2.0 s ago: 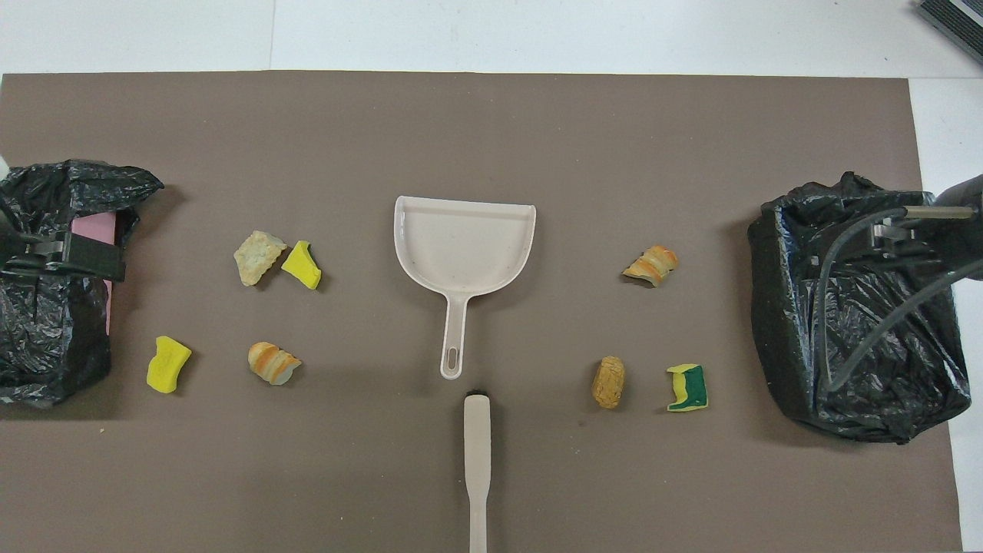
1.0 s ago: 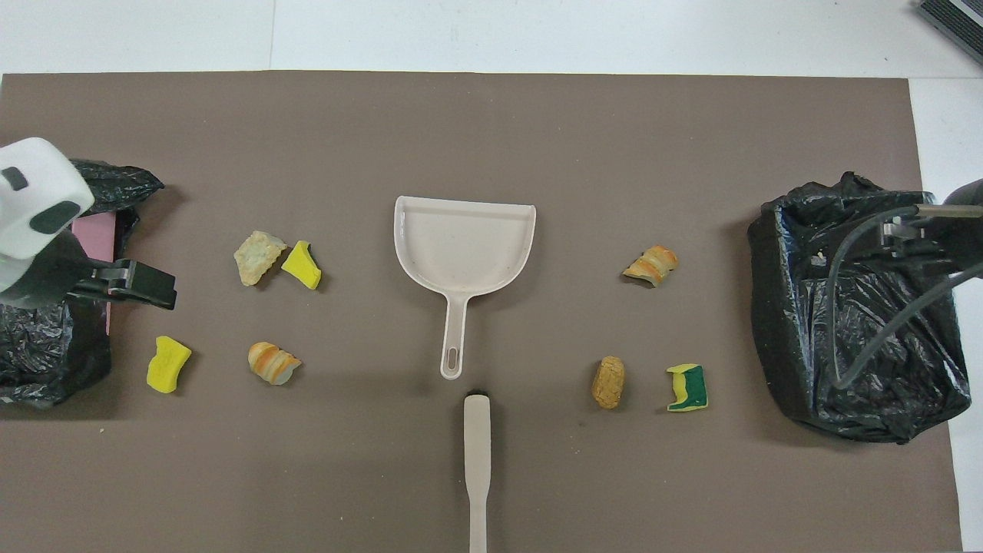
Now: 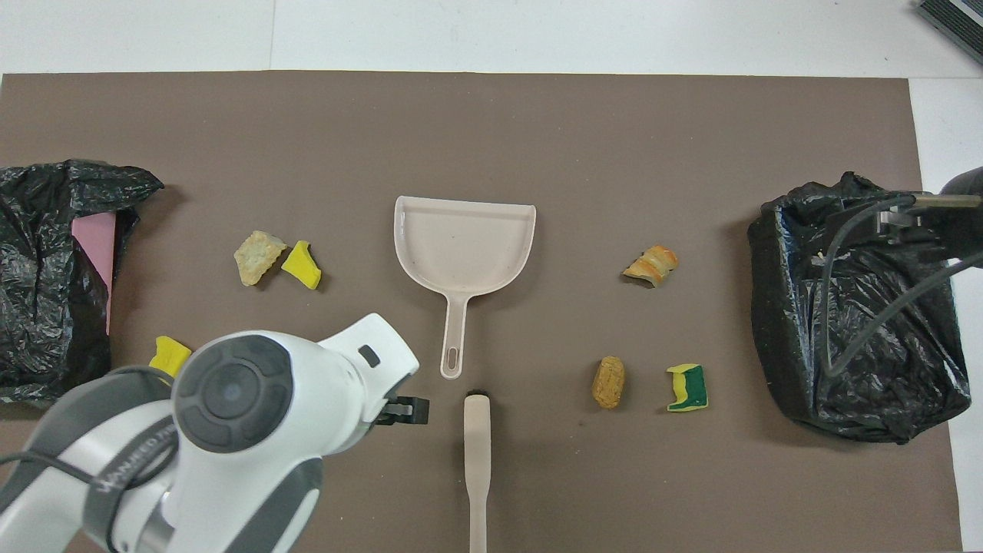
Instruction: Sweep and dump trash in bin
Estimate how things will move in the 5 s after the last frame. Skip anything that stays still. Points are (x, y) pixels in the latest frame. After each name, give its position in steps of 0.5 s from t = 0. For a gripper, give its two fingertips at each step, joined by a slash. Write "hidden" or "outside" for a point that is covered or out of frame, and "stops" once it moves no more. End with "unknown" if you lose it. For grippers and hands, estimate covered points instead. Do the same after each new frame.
beige dustpan: (464, 264) (464, 264) (464, 264) (464, 264) (464, 264) (463, 264) (459, 261) (463, 242) (488, 224) (489, 263) (498, 286)
beige hand brush: (478, 482) (478, 482) (478, 482) (478, 482) (478, 482) (476, 482) (462, 482) (429, 478) (379, 456) (299, 405) (204, 394)
robot's left gripper: (419, 415)/(350, 410) (495, 472)/(433, 468) (504, 510)/(445, 503) (502, 516)/(454, 512) (496, 515)/(458, 512) (484, 515)/(466, 514) (466, 517)/(450, 516) (438, 505)/(422, 505) (394, 476)/(378, 477) (318, 414)/(301, 418) (210, 403)/(192, 411)
robot's right gripper: (915, 248)/(824, 241) (764, 222)/(686, 212) (595, 253)/(527, 240) (528, 301)/(466, 292) (486, 326)/(428, 319) (476, 337)/(430, 331) (456, 340)/(437, 337) (478, 314)/(459, 315) (533, 294)/(515, 301) (562, 308)/(550, 323) (582, 304)/(576, 322)

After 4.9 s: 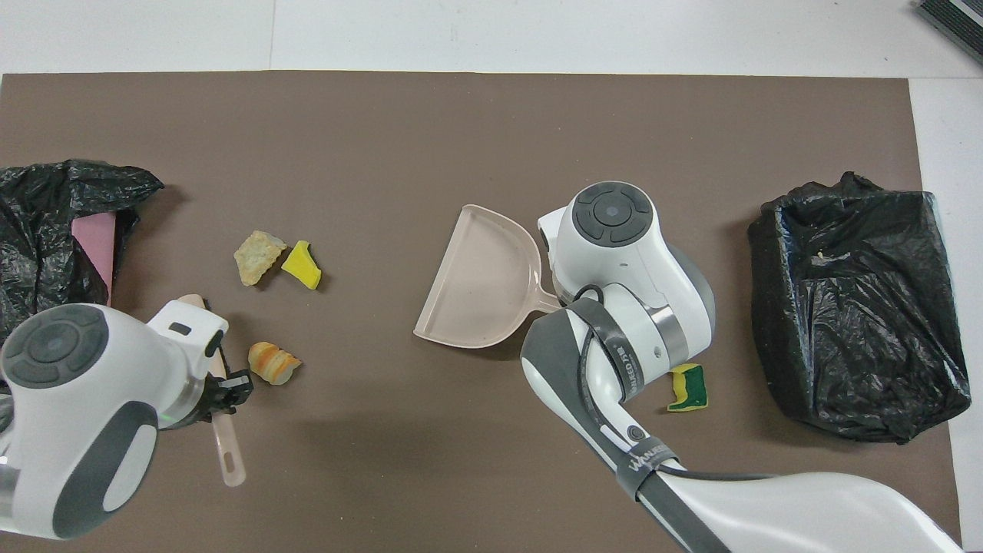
beige dustpan: (498, 284) (498, 293) (500, 300) (505, 305) (508, 309) stops
beige hand brush: (212, 390) (162, 414) (178, 423) (276, 388) (326, 345) (309, 324) (263, 308) (236, 296) (316, 308) (387, 339) (404, 333)
pale bread chunk: (258, 257) (258, 257) (258, 257) (258, 257) (258, 257) (258, 257) (260, 257) (279, 256) (360, 260) (428, 288) (461, 306)
small yellow sponge wedge: (301, 266) (301, 266) (301, 266) (301, 266) (315, 245) (319, 237) (319, 237) (327, 232) (364, 216) (396, 235) (404, 240)
yellow sponge piece: hidden hidden (197, 353) (273, 322) (322, 281) (332, 270) (333, 269) (342, 268) (389, 268) (458, 288) (511, 306)
orange striped croissant piece: (273, 363) (273, 363) (273, 363) (314, 354) (356, 318) (365, 310) (366, 310) (366, 311) (376, 320) (421, 338) (478, 354)
robot's left gripper: (232, 404)/(214, 411) (128, 418)/(110, 426) (193, 437)/(176, 445) (302, 400)/(289, 410) (359, 340)/(347, 350) (303, 328)/(288, 337) (212, 320)/(196, 325) (246, 308)/(231, 308) (326, 326)/(311, 323) (425, 372)/(410, 370) (442, 371)/(427, 370)
robot's right gripper: (580, 307)/(573, 324) (583, 299)/(579, 317) (584, 299)/(582, 317) (587, 298)/(587, 316) (592, 298)/(593, 316) stops

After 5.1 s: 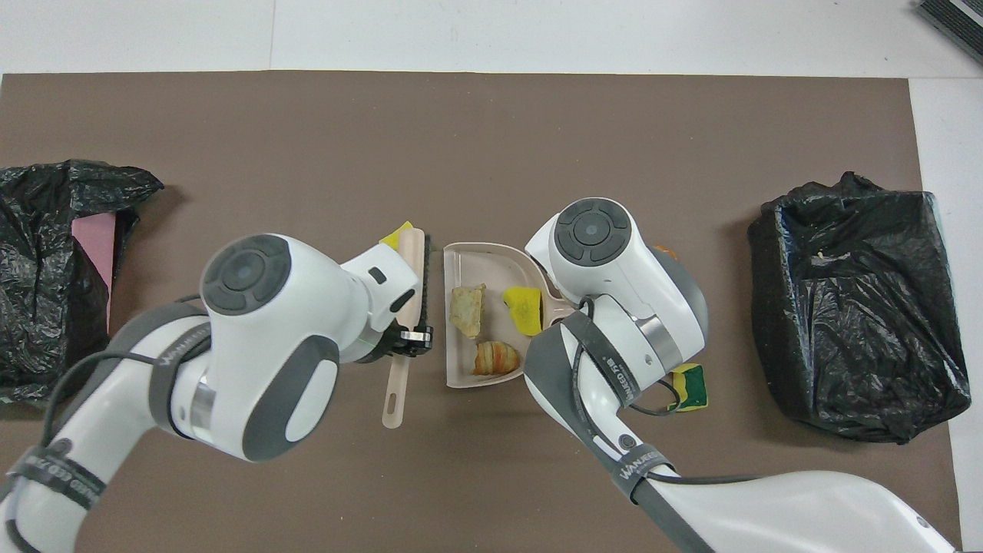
beige dustpan: (510, 312) (510, 312) (510, 312) (510, 312) (510, 312) (528, 294) (610, 271) (738, 258) (866, 275) (933, 302) (949, 325)
beige hand brush: (404, 327) (363, 297) (344, 281) (396, 342) (425, 379) (378, 377) (373, 403) (414, 446) (416, 456) stops
pale bread chunk: (467, 310) (484, 313) (479, 313) (479, 313) (489, 317) (509, 297) (587, 275) (710, 264) (828, 281) (903, 307) (894, 333)
small yellow sponge wedge: (404, 240) (404, 240) (404, 240) (447, 256) (472, 272) (494, 255) (575, 229) (697, 212) (819, 227) (883, 256) (881, 287)
yellow sponge piece: (524, 310) (524, 310) (524, 310) (524, 310) (522, 324) (538, 310) (621, 290) (750, 279) (873, 297) (949, 320) (945, 338)
orange striped croissant piece: (495, 358) (495, 358) (495, 358) (495, 358) (492, 362) (509, 343) (585, 324) (702, 317) (818, 336) (898, 360) (909, 383)
robot's left gripper: (414, 347)/(398, 347) (331, 292)/(315, 292) (351, 301)/(337, 298) (402, 367)/(388, 361) (436, 403)/(422, 398) (375, 381)/(359, 378) (381, 432)/(365, 433) (431, 464)/(415, 467) (440, 458)/(405, 465) (391, 376)/(330, 387) (283, 306)/(217, 315)
robot's right gripper: (595, 298)/(596, 317) (595, 298)/(596, 317) (595, 298)/(596, 317) (595, 298)/(596, 317) (595, 298)/(596, 317) (603, 291)/(604, 310) (700, 254)/(700, 274) (855, 254)/(855, 278) outside outside outside

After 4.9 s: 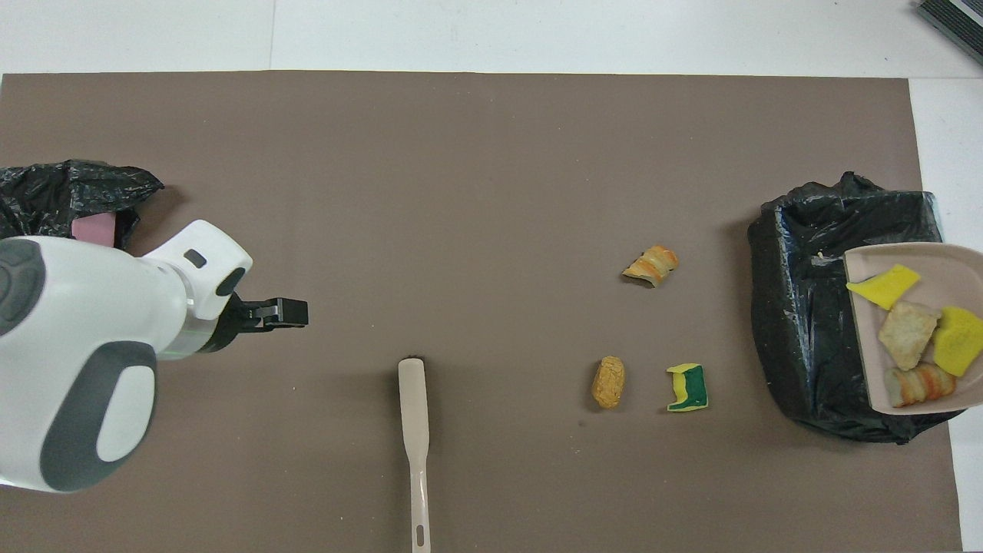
beige dustpan: (949, 323) (949, 338) (964, 344) (978, 330) (965, 292) (869, 215) (706, 144) (637, 140) (567, 151) (477, 186) (421, 238)
pale bread chunk: (908, 333) (826, 333) (814, 332) (814, 332) (814, 332) (814, 332) hidden (814, 332) stops
small yellow sponge wedge: (885, 286) (863, 292) (860, 299) (870, 294) (872, 294) (872, 296) hidden (872, 293) stops
yellow sponge piece: (958, 339) (880, 329) (867, 342) stops
orange striped croissant piece: (920, 384) (850, 378) (833, 370) stops
robot's left gripper: (301, 318)/(236, 327) (214, 263)/(145, 276) (175, 266)/(98, 271) (166, 251)/(85, 252) (141, 251)/(59, 249) (142, 255)/(59, 252) (134, 255)/(52, 253) (134, 256)/(51, 255) (136, 276)/(53, 274) stops
robot's right gripper: outside outside outside outside outside outside (800, 190)/(784, 211) (657, 230)/(635, 239) (518, 255)/(496, 256) (429, 293)/(409, 291) (421, 310)/(402, 309)

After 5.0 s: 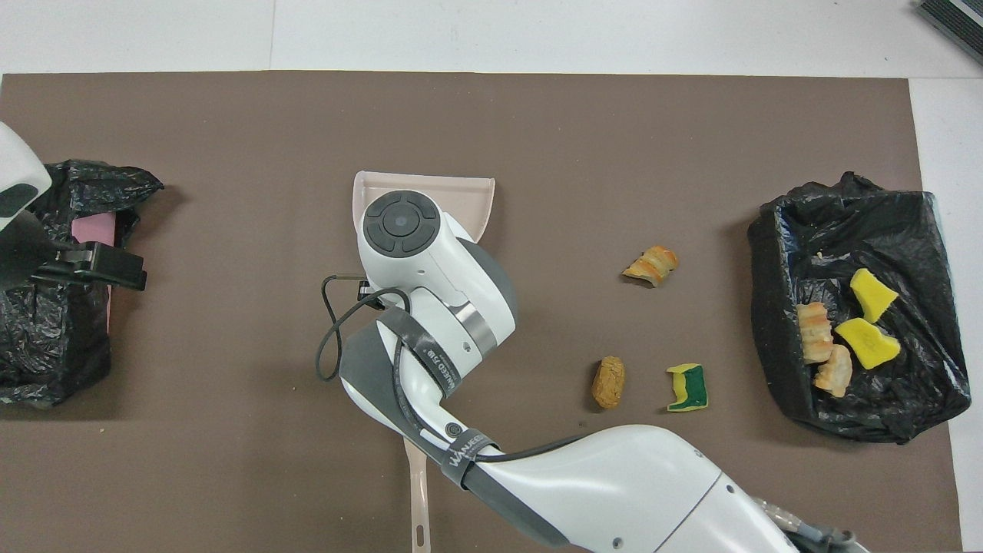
beige dustpan: (421, 238) (421, 238) (421, 238) (421, 238) (421, 238) (421, 238) (411, 232) (383, 216) (323, 197) (290, 231) (288, 285)
beige hand brush: (415, 456) (415, 456) (415, 456) (415, 456) (415, 456) (415, 456) (415, 456) (414, 457) (412, 458) (447, 432) (554, 402)
robot's left gripper: (138, 279)/(56, 277) (144, 273)/(62, 271) (214, 252)/(139, 248) (337, 244)/(270, 242) (414, 274)/(355, 271) (427, 299)/(387, 297) (411, 292)/(392, 292) (361, 258)/(341, 257) (272, 273)/(252, 266) (218, 288)/(201, 277) (210, 336)/(199, 320)
robot's right gripper: (421, 310)/(402, 308) (432, 306)/(389, 302) (471, 349)/(409, 349) (501, 443)/(440, 450) (468, 502)/(415, 512) (456, 510)/(410, 520) (450, 515)/(408, 524) (438, 520)/(403, 528) (428, 523)/(411, 526) (442, 494)/(425, 496) (558, 467)/(539, 464)

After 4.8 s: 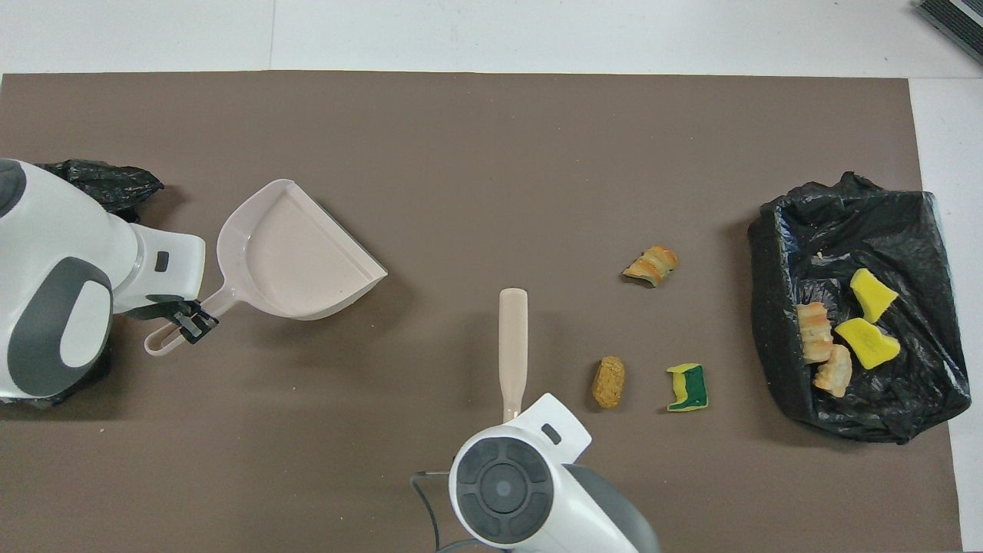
beige dustpan: (283, 267) (301, 326) (350, 361) (395, 387) (429, 390) (440, 392) (448, 380) (452, 360) (452, 335) (439, 322) (399, 322)
beige hand brush: (513, 399) (646, 407) (687, 432) (703, 447) (637, 427) (567, 422) (517, 422) (525, 402) (587, 332) (651, 279) (694, 272)
brown nugget: (608, 383) (608, 383) (608, 383) (608, 382) (583, 372) (523, 369) (491, 369) (482, 349) (477, 324) (462, 311) (423, 311)
green and yellow sponge piece: (687, 387) (687, 387) (687, 387) (675, 383) (615, 363) (539, 356) (485, 353) (485, 327) (471, 295) (453, 280) (412, 278)
robot's left gripper: (210, 322)/(197, 308) (216, 360)/(209, 341) (266, 386)/(263, 366) (312, 394)/(312, 373) (351, 407)/(349, 387) (364, 409)/(362, 389) (372, 399)/(369, 379) (378, 380)/(375, 360) (381, 363)/(376, 344) (349, 348)/(344, 330) (304, 348)/(300, 328)
robot's right gripper: (521, 467)/(502, 466) (636, 478)/(616, 473) (703, 497)/(685, 489) (699, 517)/(680, 511) (633, 496)/(615, 491) (564, 497)/(546, 497) (527, 509)/(508, 511) (553, 477)/(534, 481) (607, 408)/(589, 413) (703, 322)/(685, 327) (725, 324)/(708, 327)

